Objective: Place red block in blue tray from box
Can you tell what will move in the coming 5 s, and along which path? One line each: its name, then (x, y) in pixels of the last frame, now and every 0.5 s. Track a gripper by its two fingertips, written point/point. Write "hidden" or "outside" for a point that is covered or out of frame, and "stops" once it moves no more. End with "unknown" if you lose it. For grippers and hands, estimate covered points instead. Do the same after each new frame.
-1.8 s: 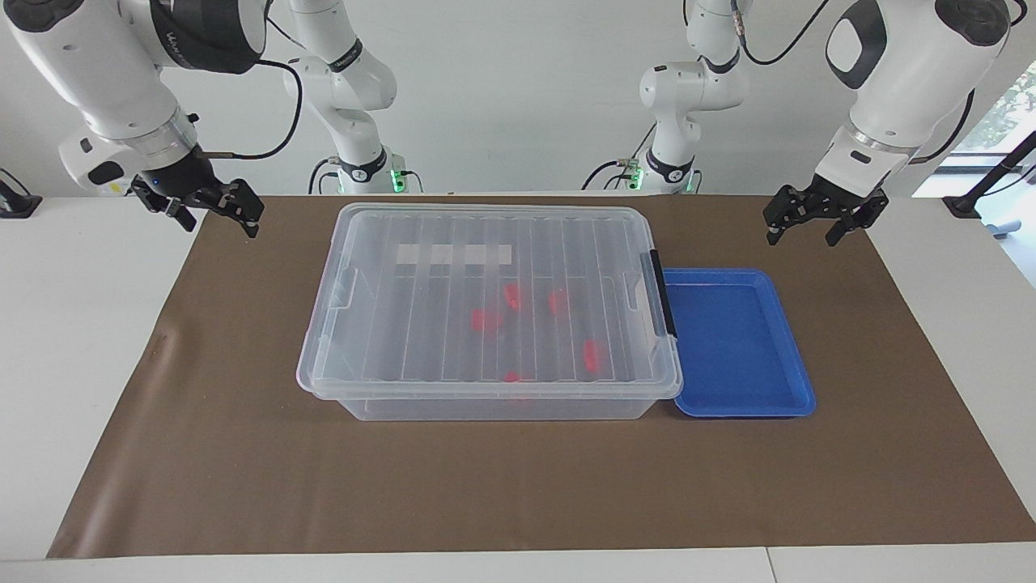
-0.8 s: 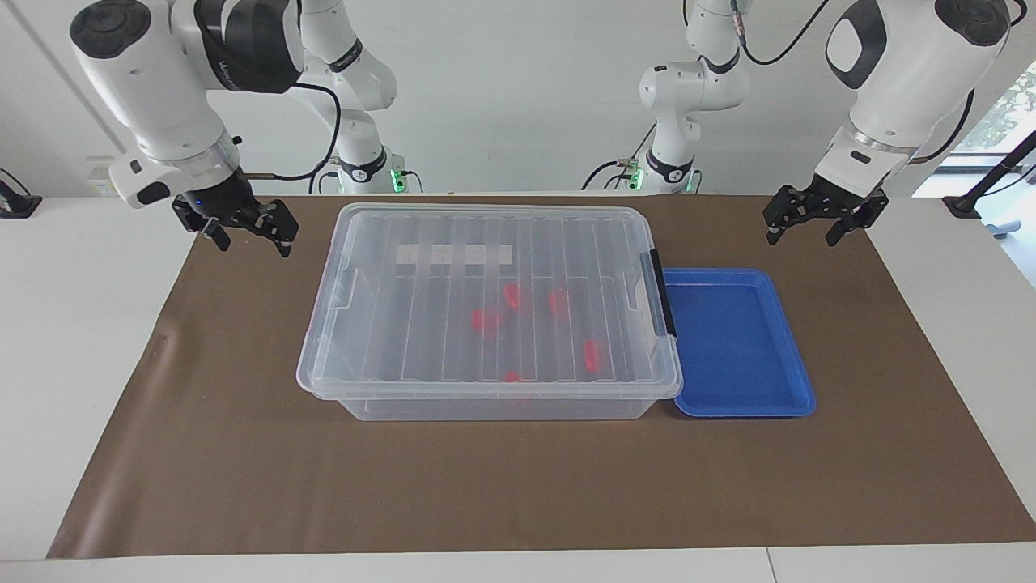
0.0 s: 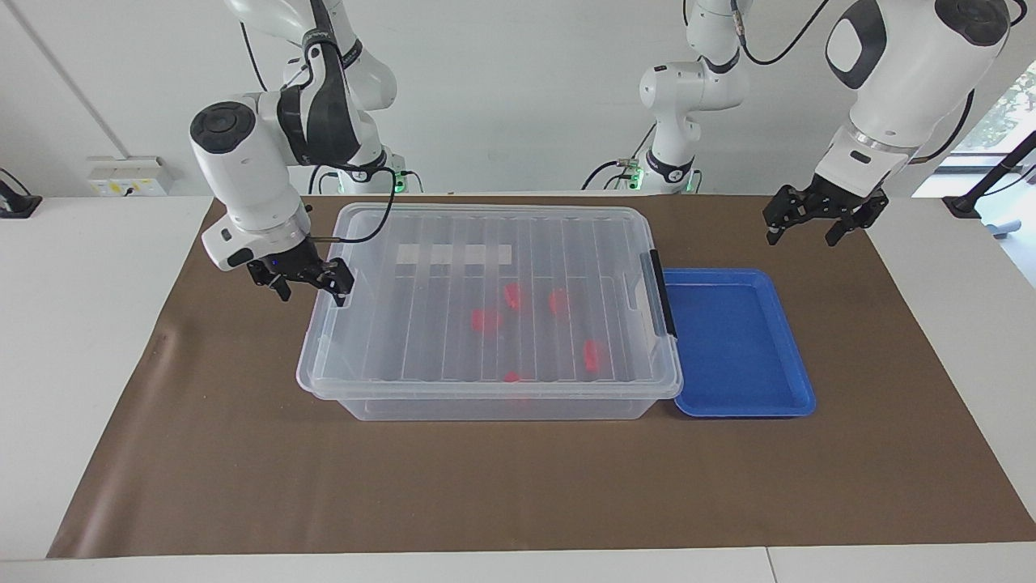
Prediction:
clear plastic box lid: (490, 295) (490, 295) (458, 295) (451, 295) (428, 293) (401, 293) (386, 293) stops
robot's left gripper: (778, 239)/(833, 239) (778, 239)/(833, 239) (778, 239)/(833, 239) (778, 239)/(833, 239) (777, 237)/(832, 237) (772, 237)/(827, 237) (706, 243)/(760, 248) (631, 251)/(684, 258) (595, 287)/(643, 293) (590, 300)/(627, 304) (584, 313)/(619, 316)
robot's right gripper: (289, 297)/(339, 303) (294, 301)/(344, 306) (265, 304)/(316, 306) (240, 306)/(292, 306) (218, 307)/(271, 306) (190, 306)/(244, 302) (176, 303)/(230, 299) (175, 304)/(230, 299) (172, 310)/(228, 302) (169, 313)/(226, 304) (164, 314)/(222, 304)

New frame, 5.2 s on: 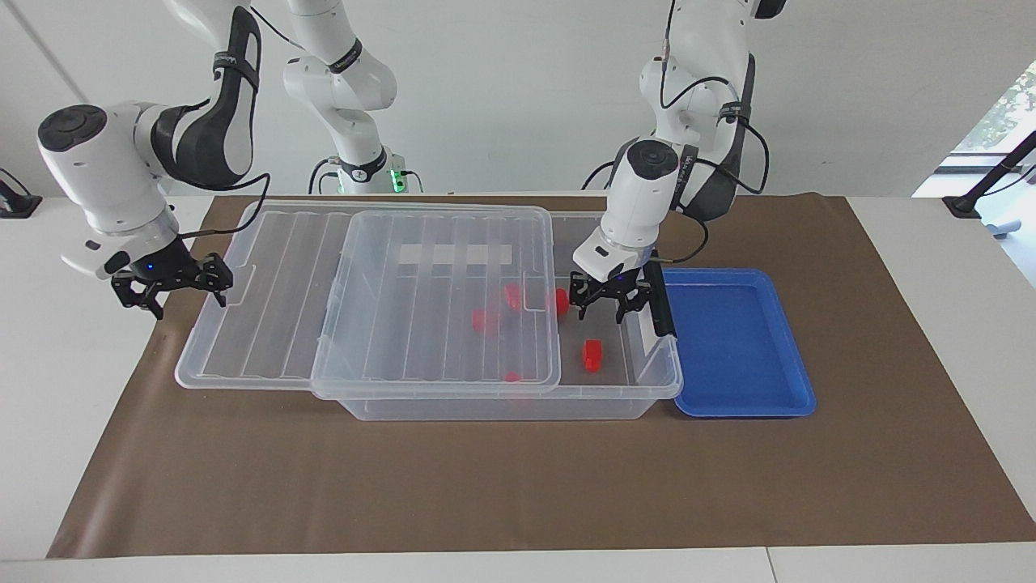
clear plastic box lid: (379, 293) (372, 293) (372, 293) (372, 293) (372, 293) (372, 293) (372, 293) (372, 293) (376, 293) (394, 294) (416, 295)
red block: (591, 355) (591, 355) (591, 355) (591, 355) (594, 349) (621, 313) (685, 297) (728, 310) (741, 337) (733, 355) (733, 355)
robot's left gripper: (583, 318)/(618, 321) (577, 336)/(611, 339) (573, 343)/(605, 346) (578, 347)/(600, 349) (584, 345)/(600, 346) (605, 298)/(622, 298) (664, 281)/(682, 279) (730, 303)/(746, 302) (733, 335)/(749, 335) (725, 347)/(742, 347) (719, 328)/(764, 328)
robot's right gripper: (161, 314)/(220, 303) (154, 314)/(213, 303) (153, 314)/(212, 303) (154, 306)/(215, 295) (178, 271)/(237, 265) (174, 268)/(218, 263) (147, 274)/(148, 274) (183, 284)/(184, 284) (205, 290)/(205, 290) (220, 292)/(221, 292) (242, 294)/(242, 294)

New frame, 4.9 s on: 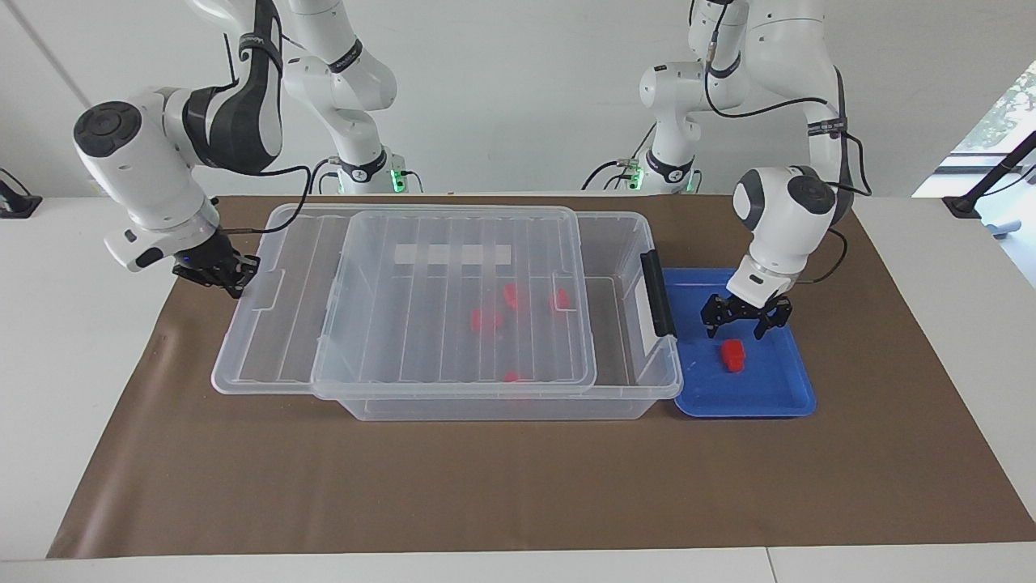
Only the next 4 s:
clear plastic box lid: (411, 295) (432, 295) (454, 295) (475, 295) (484, 295) stops
robot's left gripper: (716, 335)/(759, 336) (744, 288)/(794, 289) (774, 247)/(830, 248) (776, 233)/(832, 233) stops
robot's right gripper: (238, 294)/(238, 294) (257, 295)/(257, 295) (279, 296)/(279, 296) (306, 295)/(306, 295) (307, 295)/(307, 295) (299, 286)/(299, 286) (254, 249)/(288, 254) (181, 221)/(239, 228) (191, 226)/(251, 231)

